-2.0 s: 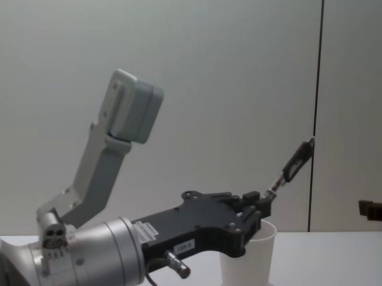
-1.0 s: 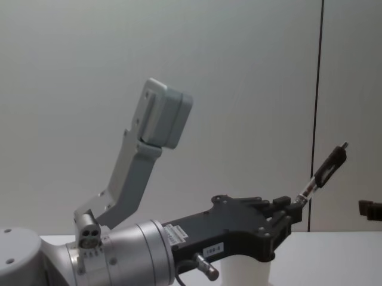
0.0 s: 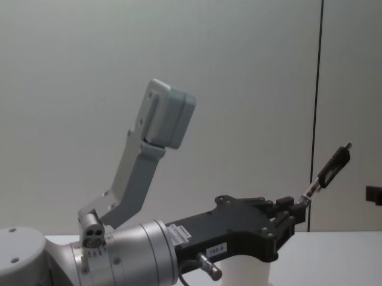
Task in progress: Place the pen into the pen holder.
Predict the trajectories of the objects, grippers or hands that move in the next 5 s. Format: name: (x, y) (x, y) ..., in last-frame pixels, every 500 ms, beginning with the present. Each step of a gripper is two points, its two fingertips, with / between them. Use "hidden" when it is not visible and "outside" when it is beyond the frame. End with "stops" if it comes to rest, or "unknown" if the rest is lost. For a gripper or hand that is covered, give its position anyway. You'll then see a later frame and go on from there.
right gripper: (378, 197)/(368, 193) (379, 190)/(373, 193) (381, 183)/(379, 192) (381, 175)/(381, 190) (372, 165)/(380, 187) (348, 160)/(368, 188) (330, 161)/(350, 194) (319, 158)/(337, 193) (314, 153)/(332, 188) (311, 150)/(327, 182) (310, 151)/(322, 175)

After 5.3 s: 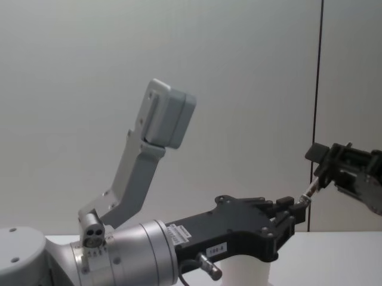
black pen: (309, 194) (309, 191) (309, 188) (312, 181) (315, 169) (308, 154) (289, 155) (269, 172) (254, 188) (247, 200) (247, 215)
left gripper: (291, 202)/(303, 212) (292, 201)/(303, 211) (285, 199)/(315, 217) (275, 195)/(325, 224) stops
right gripper: (309, 152)/(319, 172) (316, 151)/(320, 164) (318, 148)/(321, 160) (319, 143)/(322, 153) (321, 130)/(324, 140) (312, 118)/(315, 125) (292, 119)/(295, 122) (269, 135)/(272, 136) (251, 152)/(253, 153) (241, 164)/(243, 165) (239, 168)/(243, 170)

